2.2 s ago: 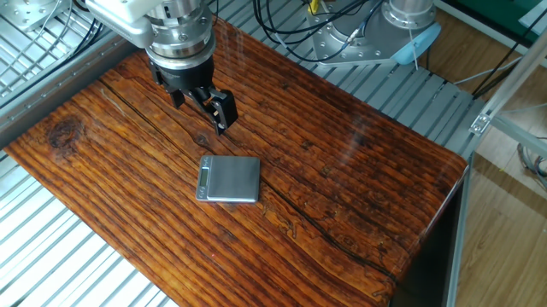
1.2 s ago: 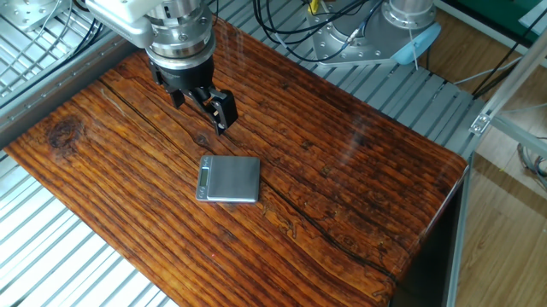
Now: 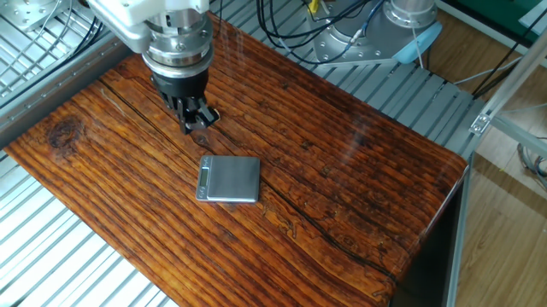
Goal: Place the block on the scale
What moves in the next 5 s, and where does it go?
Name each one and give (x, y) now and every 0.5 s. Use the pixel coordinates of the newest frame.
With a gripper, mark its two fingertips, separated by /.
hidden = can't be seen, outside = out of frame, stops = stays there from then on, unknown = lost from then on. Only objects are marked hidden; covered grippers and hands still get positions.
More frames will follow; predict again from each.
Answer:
gripper: (187, 127)/(186, 127) (191, 138)/(190, 137) (196, 144)/(196, 144) (202, 140)/(201, 140) (217, 146)/(210, 144) (207, 135)/(198, 133) (200, 127)/(191, 125) (211, 120)/(192, 120) (230, 119)/(213, 121) (234, 119)/(217, 122) (229, 119)/(212, 123)

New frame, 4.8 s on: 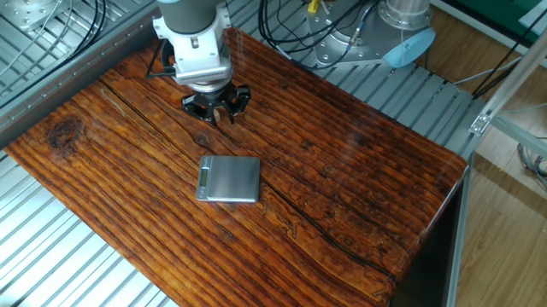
small wooden block: (214, 113) (214, 113) (214, 113) (214, 113) (214, 113) (213, 114) (212, 114) (212, 114) (207, 122) (207, 136) (218, 158)
gripper: (233, 120)/(216, 123) (227, 119)/(211, 122) (222, 116)/(206, 120) (221, 114)/(205, 118) (222, 114)/(206, 118) (221, 116)/(207, 120) (219, 117)/(208, 120) (218, 117)/(210, 119) (212, 120)/(204, 121) (211, 136)/(202, 136) (224, 158)/(215, 157)

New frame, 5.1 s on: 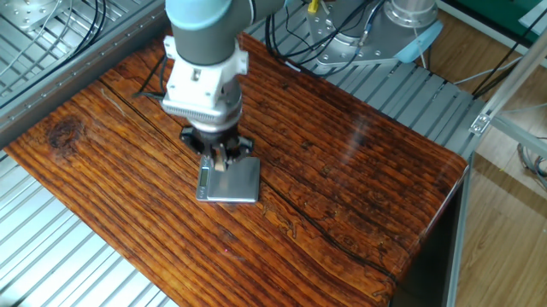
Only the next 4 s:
small wooden block: (220, 162) (218, 177) (222, 180) (225, 177) stops
gripper: (225, 164)/(216, 162) (223, 180)/(215, 178) (228, 184)/(220, 182) (231, 182)/(223, 180) (232, 177)/(222, 174) (237, 177)/(221, 173) (238, 175)/(221, 171) (227, 163)/(217, 161) (212, 152)/(212, 152)

